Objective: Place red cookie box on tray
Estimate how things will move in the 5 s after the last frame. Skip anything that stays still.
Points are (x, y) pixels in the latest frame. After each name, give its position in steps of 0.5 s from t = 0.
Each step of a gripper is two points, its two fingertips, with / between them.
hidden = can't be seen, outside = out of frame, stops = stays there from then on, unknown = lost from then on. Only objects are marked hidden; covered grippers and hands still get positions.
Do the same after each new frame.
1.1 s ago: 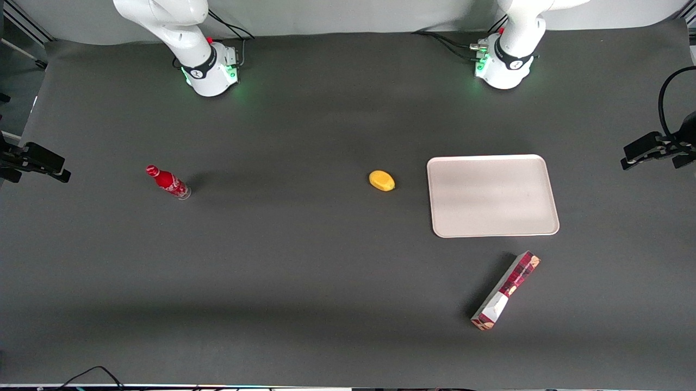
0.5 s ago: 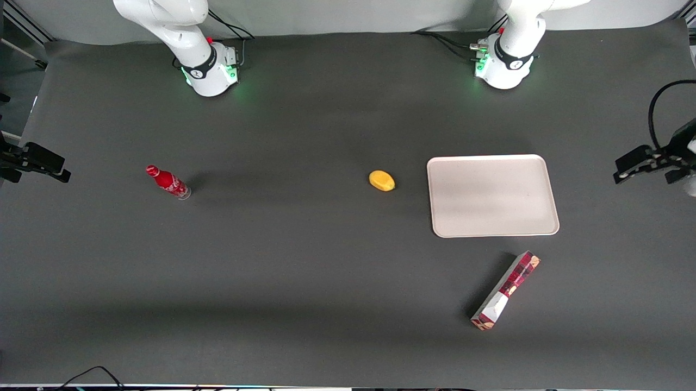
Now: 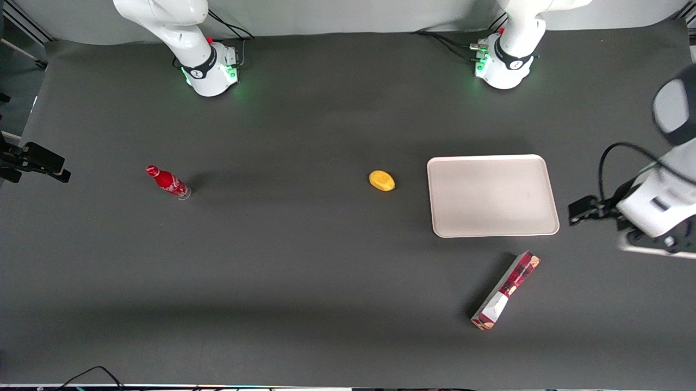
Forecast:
red cookie box: (506, 291) (506, 291) (506, 291) (506, 291) (506, 291) (505, 292) (519, 288) (555, 241) (565, 219) (573, 199) (565, 187)
gripper: (575, 220)/(619, 223) (532, 256)/(571, 265) (516, 267)/(551, 279) (501, 279)/(533, 293) (493, 280)/(521, 294) (502, 287)/(509, 290) (516, 287)/(519, 288) (548, 244)/(550, 244) (590, 200)/(593, 201) (576, 190)/(579, 190) (560, 185)/(562, 185)

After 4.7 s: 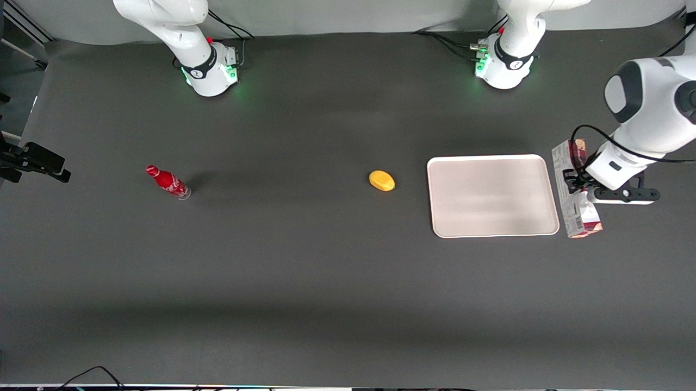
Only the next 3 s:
red cookie box: (576, 189) (556, 186) (546, 186) (541, 186) stops
gripper: (571, 189)/(573, 189) (553, 185)/(555, 185) (541, 186)/(543, 186) (539, 185)/(542, 185) (534, 190)/(555, 190) (553, 193)/(586, 191) (588, 171)/(627, 168)

